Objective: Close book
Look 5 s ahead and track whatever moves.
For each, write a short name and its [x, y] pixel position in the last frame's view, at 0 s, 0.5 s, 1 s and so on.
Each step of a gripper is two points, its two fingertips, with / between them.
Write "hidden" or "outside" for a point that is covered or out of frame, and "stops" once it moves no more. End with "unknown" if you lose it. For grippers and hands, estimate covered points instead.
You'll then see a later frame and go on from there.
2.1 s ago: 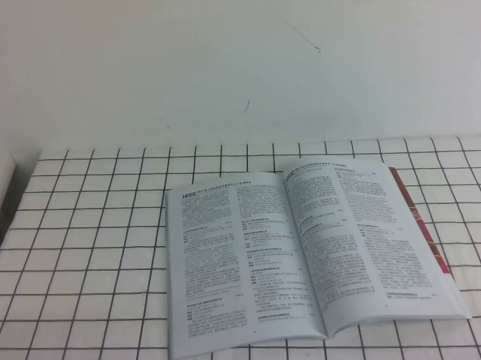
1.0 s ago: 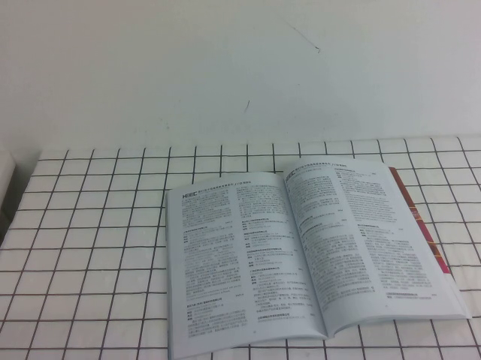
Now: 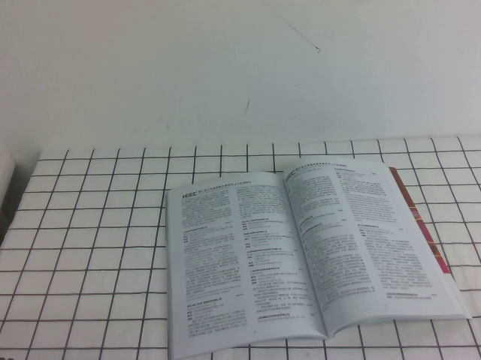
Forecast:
white paperback catalogue book: [307, 256] [307, 256] [307, 256] [307, 256] [307, 256] [307, 256] [307, 256] [307, 256] [308, 257] [310, 258] [317, 257]
left gripper: outside outside outside outside outside [114, 244]/[116, 259] [154, 225]/[158, 242] [185, 251]/[185, 262] [190, 254]/[190, 263] [188, 252]/[188, 261] [191, 240]/[192, 251]
right gripper: outside outside outside outside outside outside [334, 202]/[347, 214] [326, 232]/[337, 244] [325, 242]/[336, 253] [325, 246]/[338, 258] [326, 250]/[340, 262]

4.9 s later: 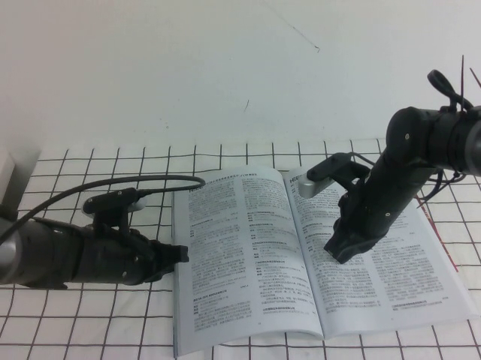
white paperback catalogue book: [312, 258] [336, 255] [360, 252] [380, 250] stops
left gripper: [186, 250]/[187, 259] [212, 201]/[211, 218] [237, 153]/[234, 176] [258, 114]/[253, 143] outside [40, 301]/[42, 313] [48, 326]/[50, 338] outside outside outside outside

